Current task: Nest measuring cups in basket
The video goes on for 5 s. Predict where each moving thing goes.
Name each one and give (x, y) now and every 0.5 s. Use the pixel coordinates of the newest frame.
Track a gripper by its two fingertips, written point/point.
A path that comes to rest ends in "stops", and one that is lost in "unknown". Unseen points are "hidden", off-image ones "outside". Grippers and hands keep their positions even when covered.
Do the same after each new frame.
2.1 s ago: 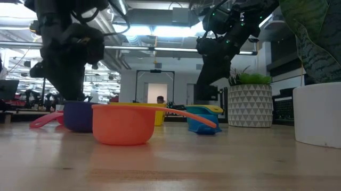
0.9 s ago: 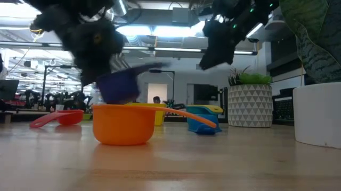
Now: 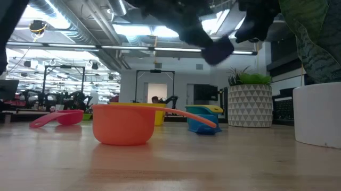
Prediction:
purple measuring cup: (220, 49) (214, 72) (208, 93) (207, 103) (205, 110) stops
robot's left gripper: (217, 49)/(217, 49) (211, 79)/(211, 80) (208, 88)/(208, 88) (205, 94)/(205, 94) (200, 88)/(200, 88) (193, 89)/(193, 89) (174, 81)/(174, 81) (143, 50)/(143, 50) (137, 36)/(137, 36) stops
robot's right gripper: (237, 41)/(238, 46) (241, 44)/(241, 49) (241, 44)/(241, 48) (241, 44)/(241, 49) (243, 62)/(244, 67) (239, 79)/(239, 84) (240, 95)/(241, 99) (238, 102)/(239, 105) (237, 108)/(238, 111) (231, 119)/(233, 121) (228, 115)/(228, 119)

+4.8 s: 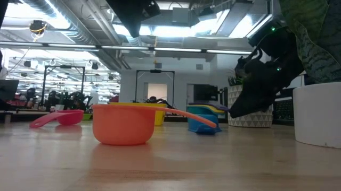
orange measuring cup: (131, 123) (131, 123) (131, 123) (131, 123) (131, 123) (125, 123) (115, 123) (136, 110) (196, 58) (206, 64) (208, 82)
robot's left gripper: (136, 37)/(136, 36) (136, 37)/(135, 36) (118, 49)/(119, 41) (103, 84)/(111, 76) (103, 106)/(113, 100) (109, 113)/(119, 108) (110, 127)/(119, 124) (128, 119)/(128, 119) (197, 62)/(197, 62) (206, 60)/(206, 60) (210, 83)/(210, 83)
robot's right gripper: (228, 117)/(229, 121) (228, 114)/(228, 117) (228, 106)/(228, 111) (228, 107)/(228, 111) (228, 107)/(228, 111) (228, 107)/(228, 111) (228, 107)/(228, 111) (233, 104)/(232, 108) (245, 82)/(244, 87) (245, 80)/(245, 85) (246, 81)/(246, 86)

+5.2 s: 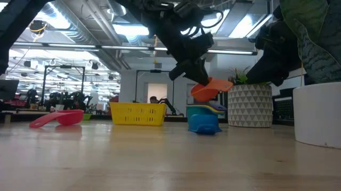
orange measuring cup: (208, 90) (208, 93) (208, 97) stops
robot's left gripper: (210, 85)/(210, 86) (210, 84)/(209, 86) (211, 84)/(210, 86) (211, 82)/(210, 85) (210, 83)/(210, 85) (196, 79)/(197, 80) (188, 84)/(191, 84) (193, 90)/(196, 89) (192, 102)/(196, 102) (194, 105)/(197, 106) (195, 104)/(197, 105)

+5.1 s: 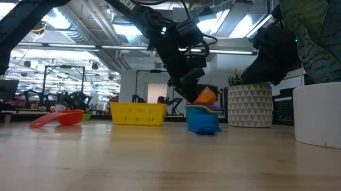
orange measuring cup: (205, 98) (205, 99) (201, 101) (202, 104) (202, 107) stops
blue measuring cup: (205, 125) (206, 125) (208, 125) (216, 125) (219, 125) stops
robot's left gripper: (196, 104)/(197, 105) (197, 100)/(197, 100) (191, 98)/(192, 98) (192, 99)/(193, 99) (191, 97)/(194, 96) (185, 94)/(187, 92) (188, 96)/(190, 95) (193, 114)/(196, 115) (200, 111)/(203, 111) (205, 108)/(209, 108) (201, 105)/(204, 105)
robot's right gripper: (241, 83)/(242, 87) (241, 83)/(242, 87) (242, 84)/(243, 88) (242, 84)/(243, 88) (242, 84)/(243, 88) (250, 98)/(250, 102) (249, 102)/(251, 105) (241, 109)/(244, 112) (232, 117)/(234, 120) (217, 118)/(220, 121) (218, 120)/(221, 122)

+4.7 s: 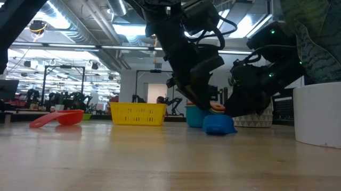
blue measuring cup: (219, 125) (219, 125) (219, 125) (219, 125) (219, 125) (219, 125) (219, 125) (218, 124) (216, 123) (214, 118) (217, 111)
robot's left gripper: (205, 108)/(208, 108) (193, 105)/(196, 104) (195, 104)/(196, 102) (217, 98)/(215, 103) (218, 115)/(215, 126) (218, 123)/(216, 135) (214, 122)/(213, 132) (213, 125)/(212, 128) (212, 121)/(212, 121) (212, 106)/(212, 106) (213, 95)/(213, 95)
robot's right gripper: (217, 118)/(220, 121) (220, 120)/(222, 122) (220, 106)/(222, 109) (222, 99)/(225, 102) stops

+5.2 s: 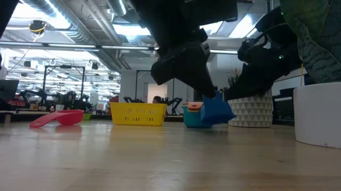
blue measuring cup: (217, 110) (232, 89) (222, 56) (192, 31) (205, 53) (213, 35) (217, 27) stops
robot's left gripper: (213, 95)/(213, 95) (232, 68)/(232, 68) (231, 29)/(231, 29) (192, 4)/(192, 4) (197, 32)/(197, 32) (194, 10)/(194, 10) (194, 2)/(194, 2) outside stops
robot's right gripper: (224, 99)/(226, 102) (244, 89)/(244, 92) (252, 74)/(251, 78) (252, 73)/(251, 77) (249, 71)/(248, 75) (236, 59)/(235, 64) (231, 47)/(230, 53) (230, 41)/(229, 46) (229, 38)/(228, 43) stops

